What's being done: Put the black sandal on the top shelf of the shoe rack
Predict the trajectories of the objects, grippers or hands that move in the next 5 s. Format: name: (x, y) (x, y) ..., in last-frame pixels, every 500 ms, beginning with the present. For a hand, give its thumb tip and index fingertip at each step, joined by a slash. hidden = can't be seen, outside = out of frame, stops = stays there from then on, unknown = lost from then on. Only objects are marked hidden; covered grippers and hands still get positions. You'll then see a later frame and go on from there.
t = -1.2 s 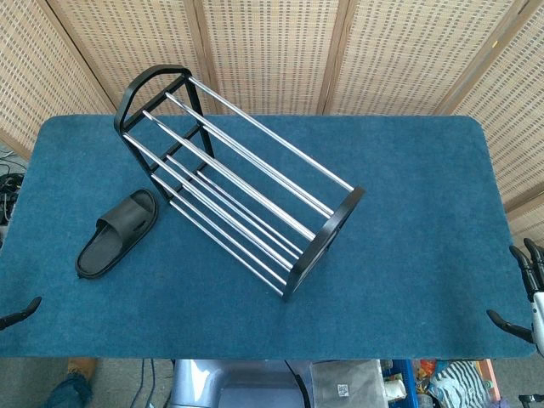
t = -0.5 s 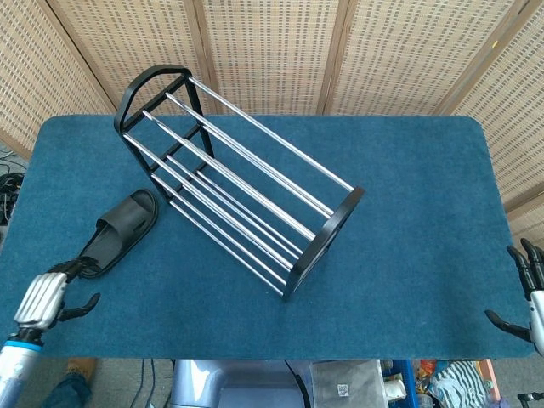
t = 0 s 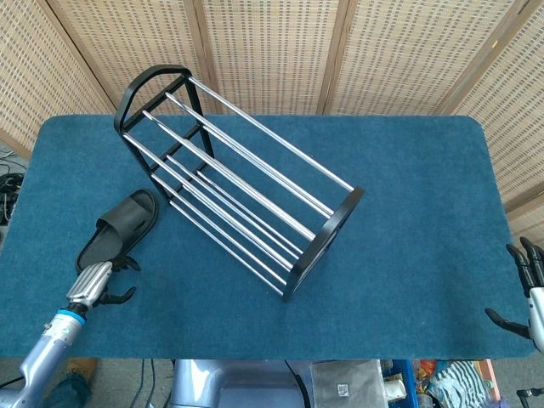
black sandal: (117, 233) (110, 228) (107, 227) (107, 227) (107, 227) (107, 227) (107, 225) (102, 224) (84, 236) (75, 245) (121, 221)
left robot hand: (135, 288)/(139, 269) (112, 272)/(116, 254) (67, 276)/(54, 221) (70, 258)/(49, 208) (87, 256)/(71, 210) (95, 253)/(80, 209) (98, 250)/(85, 213) (95, 250)/(83, 217) (78, 263)/(65, 226) (70, 275)/(56, 232) (112, 251)/(100, 204)

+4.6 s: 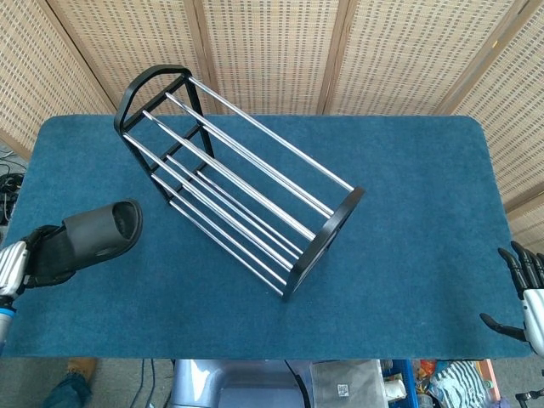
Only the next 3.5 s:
black sandal: (80, 242) (132, 216) (168, 196) (197, 178) (201, 169) stops
left robot hand: (75, 272)/(61, 229) (121, 246)/(110, 198) (154, 229)/(141, 182) (183, 213)/(167, 167) (190, 206)/(169, 157) (190, 206)/(170, 153) (172, 220)/(163, 164) (112, 255)/(104, 192)

